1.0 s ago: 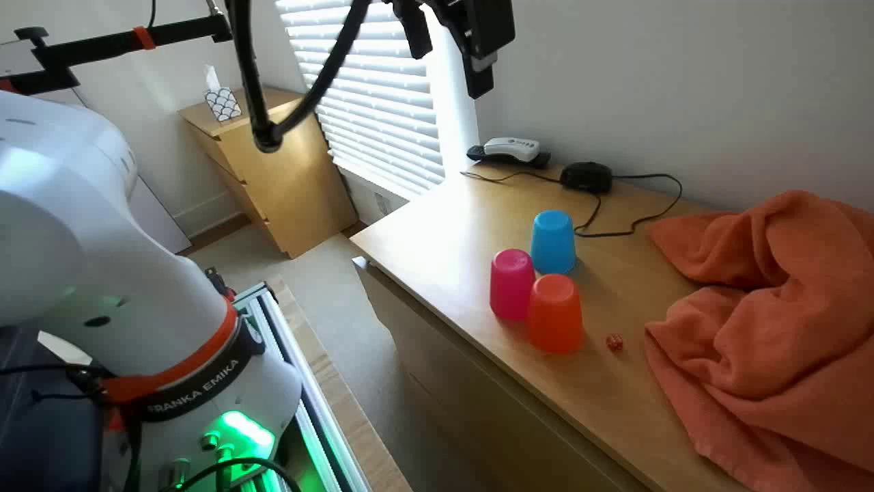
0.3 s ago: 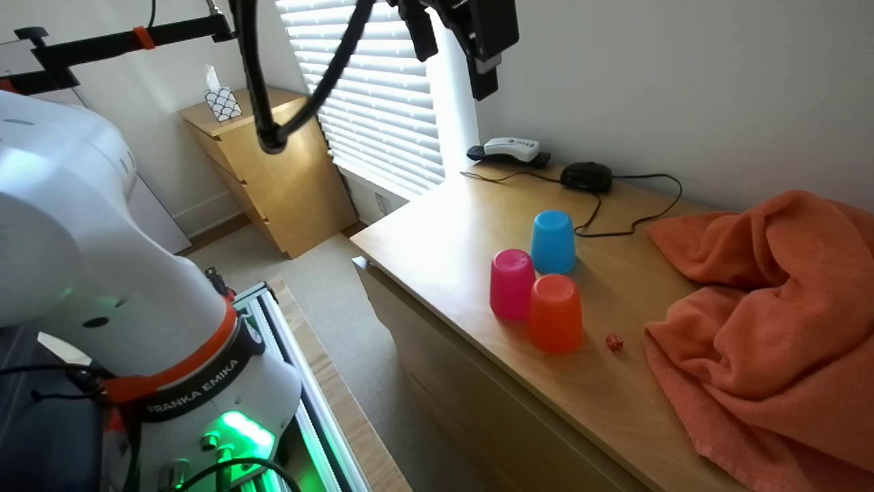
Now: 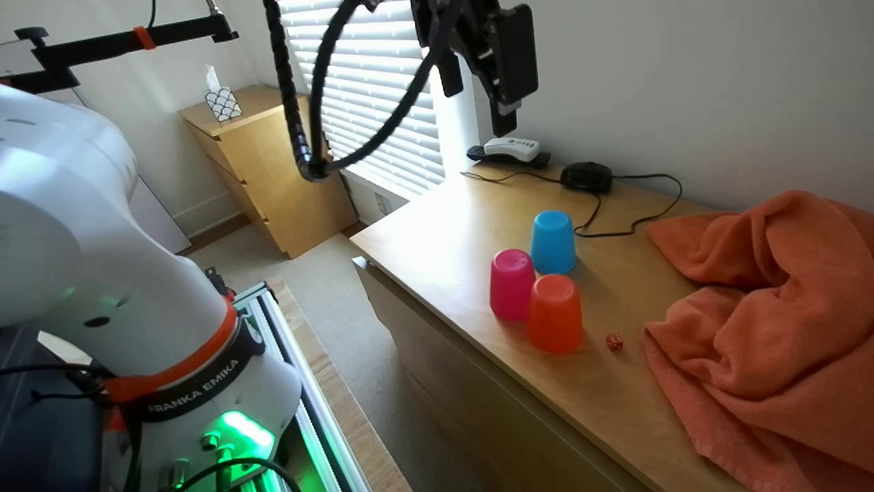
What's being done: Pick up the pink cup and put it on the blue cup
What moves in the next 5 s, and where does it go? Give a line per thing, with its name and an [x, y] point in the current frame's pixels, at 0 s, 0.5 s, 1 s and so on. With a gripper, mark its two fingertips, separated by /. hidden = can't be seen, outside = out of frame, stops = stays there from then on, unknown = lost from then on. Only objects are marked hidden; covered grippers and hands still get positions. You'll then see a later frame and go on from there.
pink cup: [512, 284] [512, 284] [512, 284] [512, 284] [513, 283] [514, 282] [517, 267] [517, 234] [515, 212] [518, 208] [525, 199]
black robot gripper: [504, 133]/[453, 93] [538, 206]/[494, 163] [530, 261]/[508, 213] [524, 284]/[513, 237] [522, 286]/[514, 247] [521, 283]/[515, 252] [522, 267]/[516, 240] [521, 232]/[514, 205] [519, 208]/[511, 182] [524, 202]/[513, 177] [536, 191]/[517, 168]

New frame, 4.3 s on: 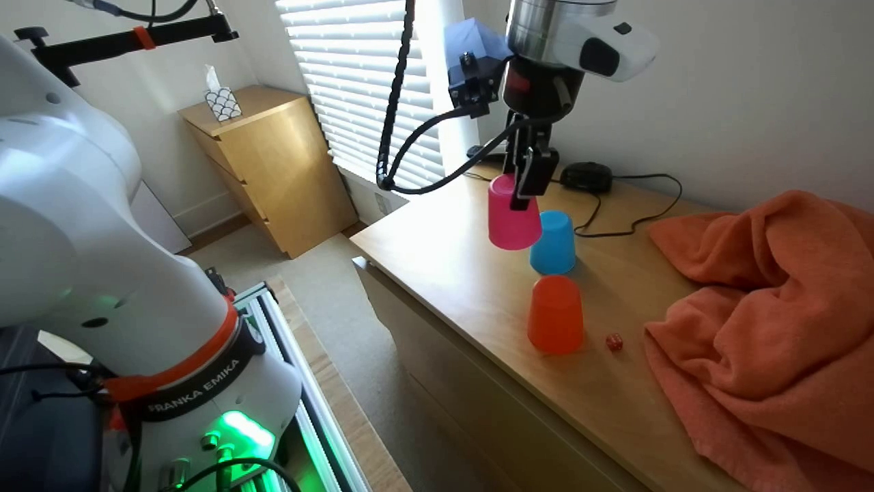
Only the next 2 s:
pink cup: [515, 212] [522, 203] [529, 194] [536, 187] [551, 197]
black robot gripper: [519, 208]/[511, 182] [531, 196]/[515, 172] [542, 184]/[519, 163] [554, 174]/[524, 155] [570, 185]/[534, 168]

